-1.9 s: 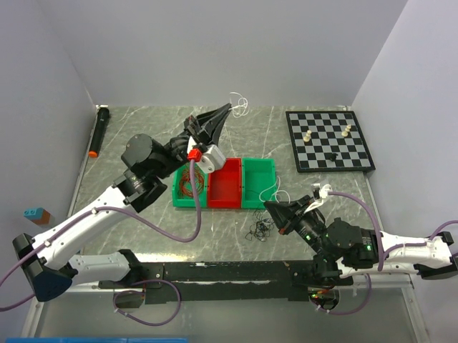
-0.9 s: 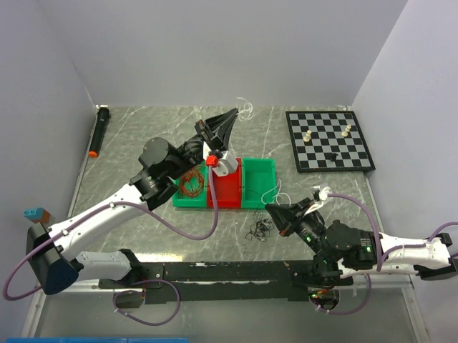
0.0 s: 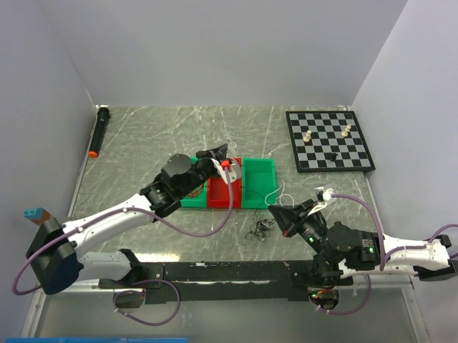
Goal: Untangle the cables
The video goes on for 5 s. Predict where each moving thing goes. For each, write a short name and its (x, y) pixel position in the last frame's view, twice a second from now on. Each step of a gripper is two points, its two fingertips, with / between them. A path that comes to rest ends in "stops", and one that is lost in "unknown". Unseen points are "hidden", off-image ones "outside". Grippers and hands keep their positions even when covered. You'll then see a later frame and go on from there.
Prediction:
white cable: (230, 154) (223, 158) (221, 162) (223, 174) (225, 180) (225, 179) (225, 179) (225, 179) (225, 179) hidden hidden
white cable: (279, 199) (280, 201) (281, 203) (282, 204) (279, 204) (271, 197) (264, 190) (260, 187) (257, 194) (255, 189) (253, 183)
thin black cable: (260, 226) (260, 226) (260, 226) (260, 226) (260, 226) (259, 226) (257, 227) (255, 226) (255, 224) (246, 221) (243, 220)
robot's left gripper: (227, 146)/(227, 146) (223, 170)/(223, 170) (232, 176)/(232, 177) (233, 164)/(239, 180) (222, 135)/(239, 155) (244, 183)/(242, 211) (261, 203)/(258, 228) (265, 198)/(266, 206) (266, 204)/(266, 204) (263, 195)/(263, 195) (262, 193)/(262, 193)
robot's right gripper: (268, 206)/(268, 206) (270, 207)/(270, 207) (274, 207)/(274, 207) (274, 208)/(274, 208) (271, 209)/(271, 209) (260, 205)/(260, 205) (248, 195)/(248, 195) (242, 192)/(242, 192) (245, 195)/(253, 190) (265, 208)/(281, 204) (258, 208)/(274, 208)

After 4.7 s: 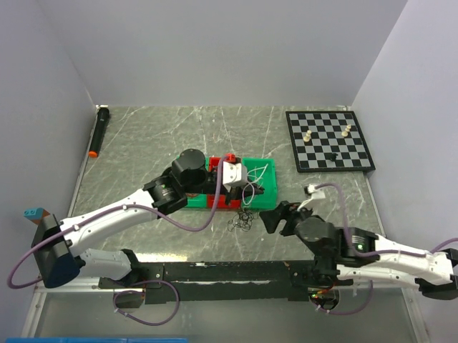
white cable: (253, 184) (253, 183) (253, 182) (255, 170) (248, 141) (244, 156) (239, 173) (237, 190) (233, 204) stops
thin black cable: (242, 219) (244, 220) (250, 217) (249, 215) (254, 226) (269, 212) (272, 205) stops
robot's left gripper: (263, 192)/(263, 192) (262, 193)/(262, 193) (264, 188)/(264, 188) (267, 181)/(267, 181) (258, 138)/(258, 138) (246, 158)/(246, 158) (241, 175)/(242, 178) (233, 175)/(235, 177) (230, 169)/(235, 179) (236, 213)/(229, 233) (239, 211)/(234, 224)
robot's right gripper: (260, 213)/(279, 211) (252, 210)/(265, 208) (248, 222)/(261, 216) (250, 214)/(250, 214) (261, 229)/(261, 229) (275, 218)/(275, 218) (281, 208)/(281, 208) (277, 212)/(277, 212) (278, 211)/(278, 211) stops

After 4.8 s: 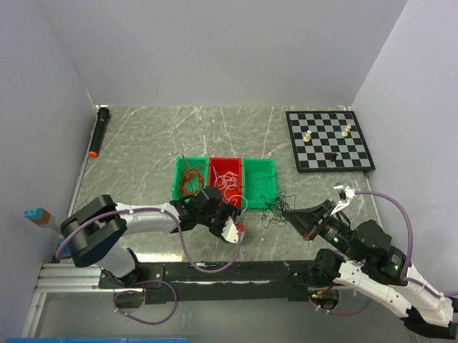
white cable: (235, 202) (236, 202) (237, 203) (237, 190) (232, 180) (228, 185) stops
thin black cable: (275, 206) (275, 207) (275, 207) (274, 208) (273, 208) (273, 207) (273, 206) (270, 207) (255, 221) (254, 234) (257, 240)
robot's left gripper: (238, 213)/(231, 229) (242, 212)/(240, 218) (244, 215)/(244, 215) (246, 186)/(246, 186) (224, 164)/(224, 164) (227, 167)/(227, 167) (224, 167)/(226, 177) (222, 147)/(231, 170) (224, 163)/(229, 191) (229, 206)/(226, 230) (246, 207)/(239, 228)
robot's right gripper: (282, 211)/(282, 211) (281, 213)/(281, 213) (282, 213)/(282, 213) (282, 213)/(282, 213) (279, 213)/(279, 213) (279, 212)/(279, 212) (280, 211)/(280, 211) (278, 211)/(278, 211) (261, 219)/(261, 219) (255, 238)/(261, 236) (270, 231)/(278, 231)

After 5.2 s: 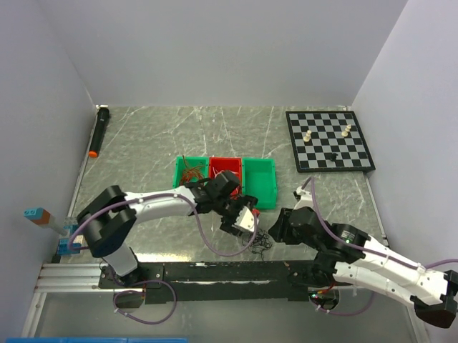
thin black cable: (258, 241) (263, 243) (263, 243) (259, 240) (257, 239) (254, 238) (244, 233) (216, 219) (230, 209) (245, 193) (249, 189)
robot's left gripper: (252, 212)/(242, 232) (258, 230)/(250, 240) (252, 227)/(252, 228) (244, 221)/(237, 240) (251, 218)/(245, 231) (247, 224)/(247, 224) (225, 208)/(225, 208) (216, 184)/(216, 184) (221, 169)/(221, 169) (233, 166)/(233, 166) (236, 166)/(236, 166)
robot's right gripper: (270, 232)/(279, 232) (273, 233)/(281, 233) (266, 234)/(274, 234) (261, 238)/(267, 238) (263, 243)/(272, 242) (264, 243)/(272, 243) (268, 244)/(268, 244) (272, 242)/(272, 242) (245, 220)/(261, 214) (237, 213)/(249, 201) (240, 197)/(246, 194)

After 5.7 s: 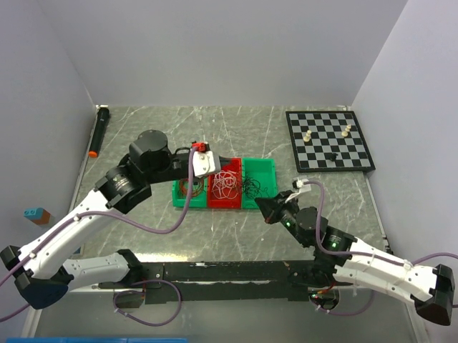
thin black cable: (250, 186) (248, 189) (228, 210) (211, 222) (203, 218) (215, 236) (202, 220) (203, 224) (210, 231) (209, 230) (208, 228)
robot's left gripper: (230, 161)/(230, 161) (213, 95)/(213, 95) (164, 94)/(164, 94) (207, 126)/(207, 126) (205, 132)/(205, 133) (206, 137)/(206, 137) stops
robot's right gripper: (256, 199)/(256, 199) (250, 212)/(250, 212) (256, 241)/(266, 239) (260, 230)/(274, 227) (242, 214)/(257, 209) (223, 221)/(234, 212) (219, 231)/(229, 222) (211, 219)/(218, 213) (214, 215)/(217, 213) (209, 216)/(216, 211) (207, 211)/(207, 211)

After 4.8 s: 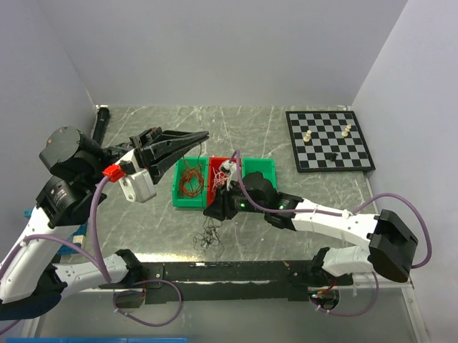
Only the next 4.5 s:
thin black cable: (208, 229) (209, 225) (215, 220) (223, 213) (194, 186) (107, 212) (122, 205) (204, 163) (181, 200) (177, 225)
robot's left gripper: (208, 135)/(208, 135) (209, 140)/(209, 140) (209, 139)/(209, 139) (206, 135)/(206, 135) (130, 33)/(130, 33) outside (124, 55)/(124, 55) (149, 85)/(149, 85) (155, 91)/(155, 91) (165, 103)/(165, 103)
robot's right gripper: (204, 211)/(207, 209) (212, 213)/(218, 209) (214, 216)/(217, 214) (223, 213)/(223, 213) (249, 231)/(249, 231) (262, 236)/(262, 236) (234, 222)/(246, 215) (219, 222)/(232, 211) (228, 216)/(242, 209) (228, 230)/(241, 220)

